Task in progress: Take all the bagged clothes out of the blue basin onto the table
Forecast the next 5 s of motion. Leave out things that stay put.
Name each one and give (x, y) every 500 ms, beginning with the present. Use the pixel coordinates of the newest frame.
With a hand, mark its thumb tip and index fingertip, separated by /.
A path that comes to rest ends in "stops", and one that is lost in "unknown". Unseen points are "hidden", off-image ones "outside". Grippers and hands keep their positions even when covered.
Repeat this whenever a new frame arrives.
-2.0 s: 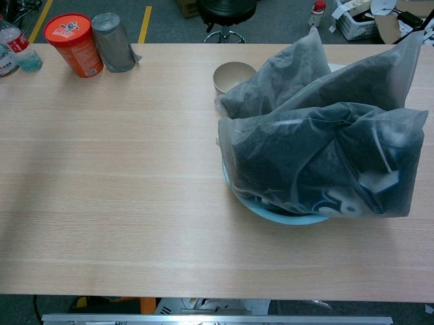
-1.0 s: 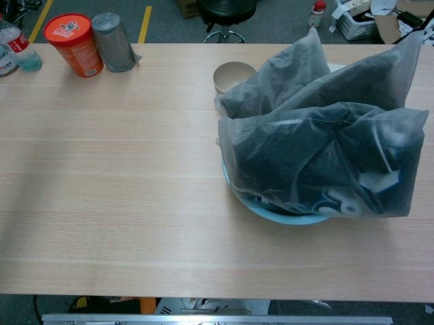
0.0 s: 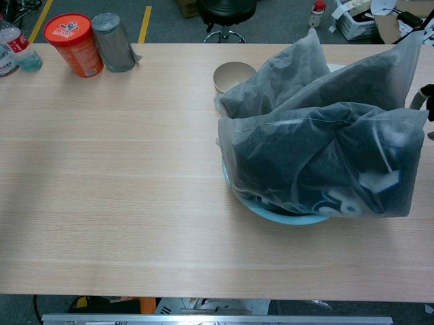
blue plastic basin: (289, 165) (279, 167) (248, 174) (233, 179) (233, 179) (233, 179) (233, 179) (233, 179) (230, 180) (222, 185) (218, 187)
bagged navy printed garment: (321, 160) (307, 162) (271, 165) (252, 165) (252, 165) (252, 165) (252, 165) (252, 165) (251, 170) (226, 172) (182, 150)
bagged dark brown garment: (334, 122) (319, 124) (272, 127) (248, 130) (248, 130) (248, 130) (248, 130) (248, 130) (242, 129) (231, 134) (226, 137)
bagged light grey garment: (279, 91) (268, 93) (224, 101) (200, 108) (200, 108) (200, 108) (200, 108) (200, 108) (197, 110) (193, 113) (192, 114)
left robot hand: outside outside outside outside (18, 116)/(47, 40) (83, 162)/(132, 92) (131, 204)/(195, 144) (162, 206)/(224, 153) (178, 202)/(208, 185) (160, 189)/(179, 177) (133, 131)/(146, 110)
right robot hand: (428, 135)/(410, 111) (389, 153)/(372, 116) (343, 142)/(319, 108) (328, 116)/(310, 92) outside outside outside outside outside outside outside

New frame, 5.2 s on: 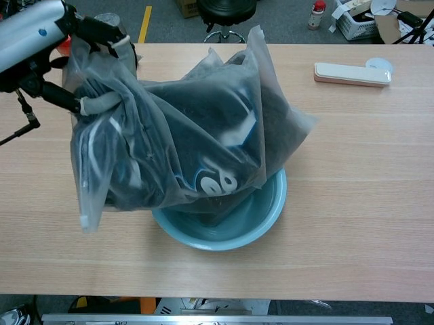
blue plastic basin: (217, 187) (211, 185) (204, 186) stops
bagged navy printed garment: (161, 135) (110, 65) (72, 28) (52, 36) (40, 61) (41, 103) (46, 134) (45, 138) stops
left robot hand: (121, 97)/(132, 71) (86, 38)/(97, 10) outside outside (17, 13)/(22, 0) outside outside (66, 74)/(95, 8) (119, 93)/(154, 30) (169, 110)/(199, 57) (215, 116)/(239, 63)

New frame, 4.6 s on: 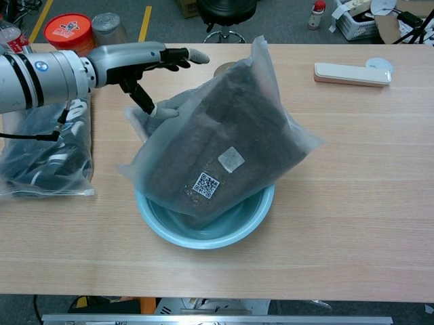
blue plastic basin: (204, 186) (204, 186) (195, 195) (192, 199) (178, 191) (165, 189) (160, 193) (160, 193) (162, 195) stops
bagged dark brown garment: (220, 141) (220, 141) (214, 161) (206, 148) (162, 111) (131, 81) (119, 56) (95, 55) (110, 82) (132, 93) (133, 94)
bagged light grey garment: (192, 115) (192, 115) (190, 126) (189, 132) (197, 135) (204, 138) (207, 140) (207, 140) (213, 141) (220, 143) (221, 143)
left robot hand: (178, 113)/(209, 61) (224, 117)/(247, 64) (235, 134)/(249, 89) (227, 114)/(233, 69) (177, 70)/(178, 22) outside outside outside (110, 37)/(125, 0) (124, 69)/(149, 15) (140, 112)/(174, 53)

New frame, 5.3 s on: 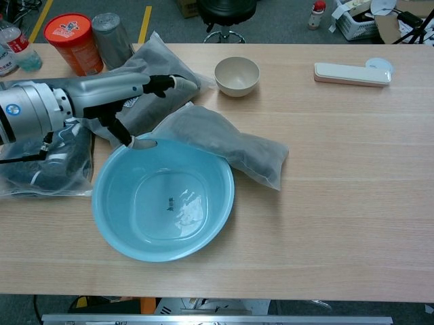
blue plastic basin: (163, 196) (163, 196) (163, 196) (161, 203) (159, 224) stops
bagged light grey garment: (221, 143) (221, 143) (221, 143) (221, 148) (222, 143) (238, 126) (256, 126) (242, 152) (240, 158) stops
left robot hand: (157, 144)/(197, 88) (187, 159)/(226, 111) (199, 157)/(233, 114) (204, 148)/(216, 130) (209, 139)/(212, 128) (225, 120)/(225, 107) (246, 112)/(250, 91) (234, 116)/(254, 59) (155, 101)/(173, 29) (80, 95)/(83, 20) outside

